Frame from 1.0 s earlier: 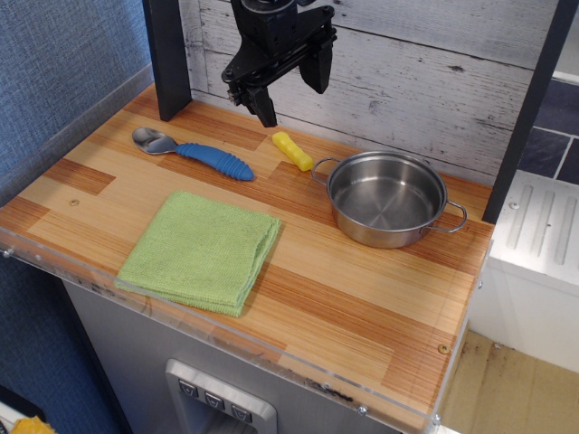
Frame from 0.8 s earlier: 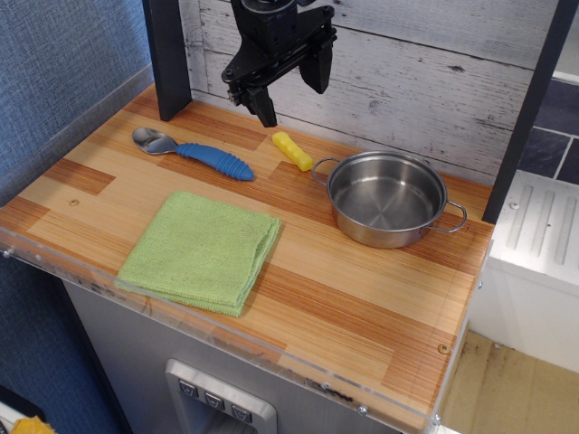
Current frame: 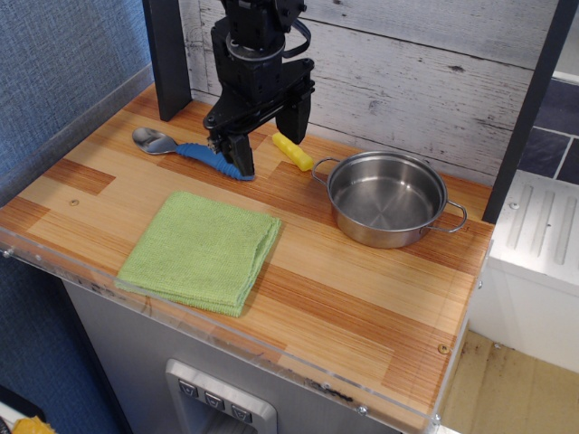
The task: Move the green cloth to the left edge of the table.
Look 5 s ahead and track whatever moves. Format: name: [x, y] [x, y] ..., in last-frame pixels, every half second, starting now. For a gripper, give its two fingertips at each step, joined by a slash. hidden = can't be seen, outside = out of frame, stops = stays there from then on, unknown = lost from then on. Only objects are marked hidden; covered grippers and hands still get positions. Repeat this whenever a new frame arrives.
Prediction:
green cloth: [202, 252] [202, 252] [202, 252] [202, 250] [204, 245] [184, 232] [149, 213] [114, 190] [94, 184] [100, 183] [101, 183]
black robot gripper: [248, 175]/[297, 143] [234, 219]/[282, 183] [219, 276]/[264, 236] [203, 272]/[245, 229] [207, 274]/[245, 233] [186, 259]/[224, 218] [151, 236]/[187, 196] [116, 211]/[150, 173] [94, 201]/[128, 162] [105, 175]/[140, 135] [112, 161]/[148, 119]

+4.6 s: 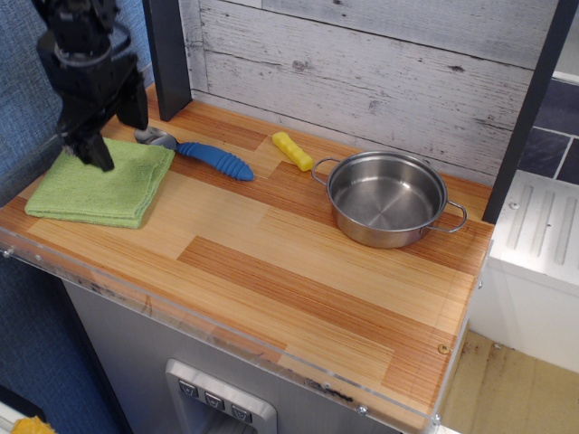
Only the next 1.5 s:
black robot gripper: [108, 170]/[142, 129] [113, 159]/[149, 116] [117, 152]/[154, 108] [117, 152]/[154, 108]

